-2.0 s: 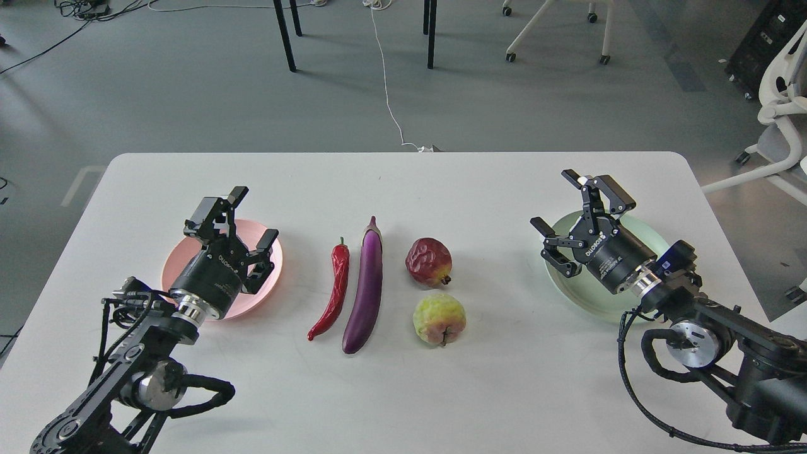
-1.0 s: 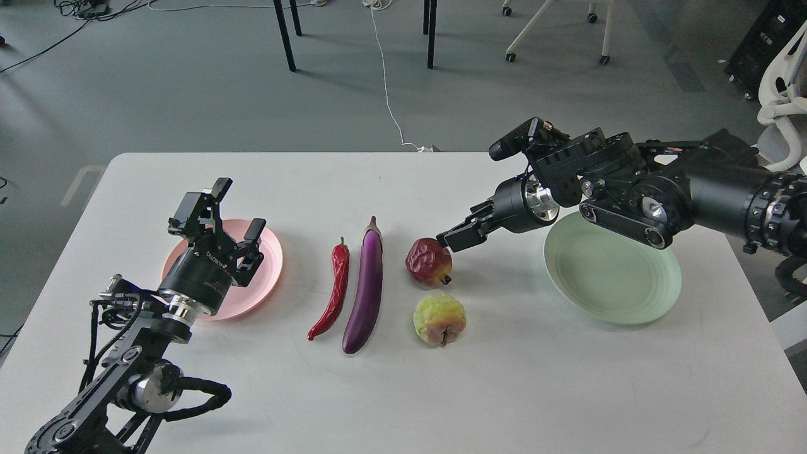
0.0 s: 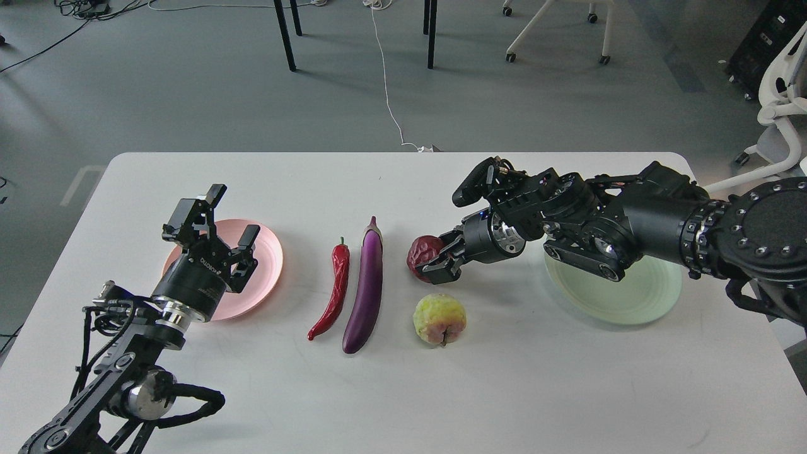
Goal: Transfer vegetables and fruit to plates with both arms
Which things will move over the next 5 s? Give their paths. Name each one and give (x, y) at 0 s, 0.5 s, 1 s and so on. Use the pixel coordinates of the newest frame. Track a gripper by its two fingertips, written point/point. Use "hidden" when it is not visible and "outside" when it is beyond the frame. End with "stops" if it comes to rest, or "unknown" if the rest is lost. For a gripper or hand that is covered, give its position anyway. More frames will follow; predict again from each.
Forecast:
dark red pomegranate: (429, 259) (523, 242) (607, 232) (612, 224) (606, 220) hidden (609, 217) stops
yellow-green peach: (440, 319) (440, 319) (440, 319) (440, 319) (440, 319) (440, 319) (440, 319) (438, 321) (530, 274) (611, 255) (654, 276)
robot's left gripper: (225, 188)/(260, 225) (221, 186)/(256, 223) (228, 184)/(262, 221) (227, 183)/(261, 221) (226, 181)/(260, 219) (223, 179)/(257, 218) (221, 177)/(256, 216) (220, 177)/(255, 215) (215, 175)/(250, 214) (214, 153)/(246, 194) (206, 135)/(230, 177)
robot's right gripper: (424, 267)/(436, 252) (475, 213)/(490, 197) (606, 240)/(625, 226) (600, 237)/(633, 211) (463, 236)/(490, 206) (428, 322)/(448, 283) (425, 329)/(444, 290) (425, 327)/(435, 307) (501, 235)/(513, 216) (600, 273)/(625, 242) (607, 224)/(644, 207)

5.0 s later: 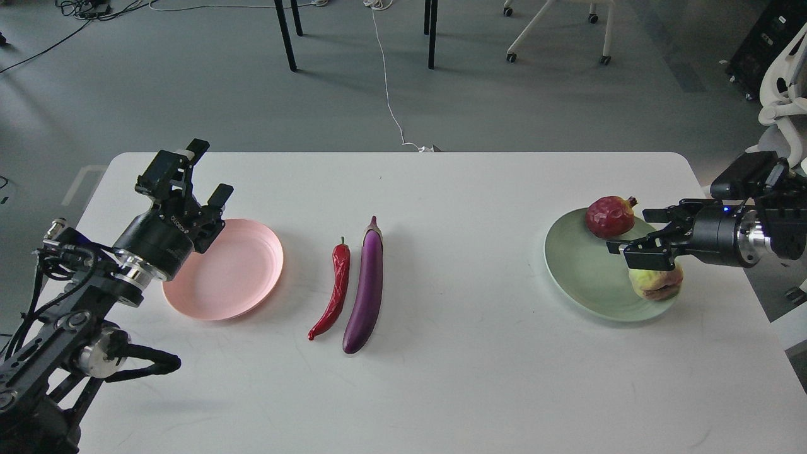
yellow-green peach: (656, 276) (641, 274) (632, 281) (631, 285) stops
purple eggplant: (367, 288) (367, 288) (367, 288) (367, 288) (367, 288) (367, 288) (367, 288) (367, 288) (380, 285) (383, 265) (270, 267)
robot's left gripper: (206, 139)/(231, 181) (323, 164)/(311, 186) (413, 269)/(379, 253) (407, 287)/(370, 276) (398, 280)/(359, 269) (400, 280)/(361, 270) (399, 278)/(361, 268) (391, 291)/(367, 284) (384, 289)/(381, 288) (376, 238)/(373, 238) (225, 260)/(215, 263)
robot's right gripper: (610, 237)/(645, 213) (642, 144)/(630, 190) (669, 137)/(632, 183) (681, 133)/(643, 180) (681, 134)/(643, 181) (681, 135)/(643, 181) (679, 136)/(642, 183) (679, 137)/(642, 183) (679, 138)/(642, 185) (687, 136)/(649, 183) (687, 137)/(649, 184)

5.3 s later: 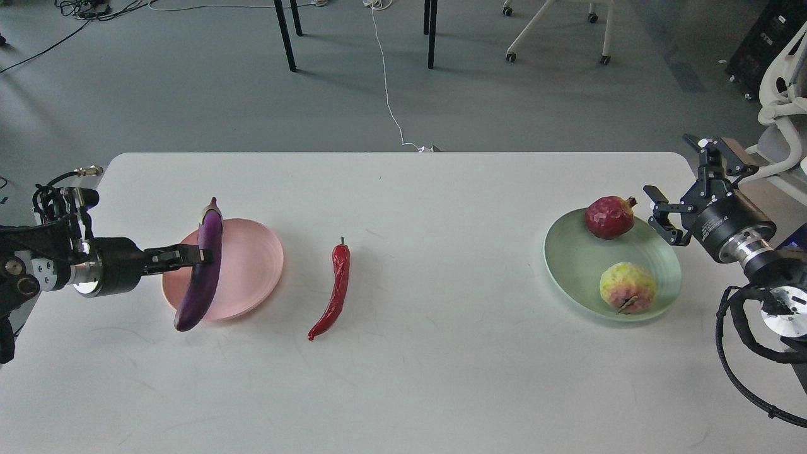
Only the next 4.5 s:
red chili pepper: (335, 290) (335, 290) (335, 290) (335, 290) (340, 286) (347, 280) (321, 265) (279, 270) (252, 278) (243, 284)
robot's left gripper: (216, 257)/(179, 270) (235, 202)/(200, 212) (363, 250)/(328, 236) (360, 281)/(326, 260) (349, 288)/(334, 278) (358, 282)/(354, 280) (308, 234)/(303, 234) (275, 254)/(264, 259) (273, 252)/(239, 265) (314, 110)/(301, 152)

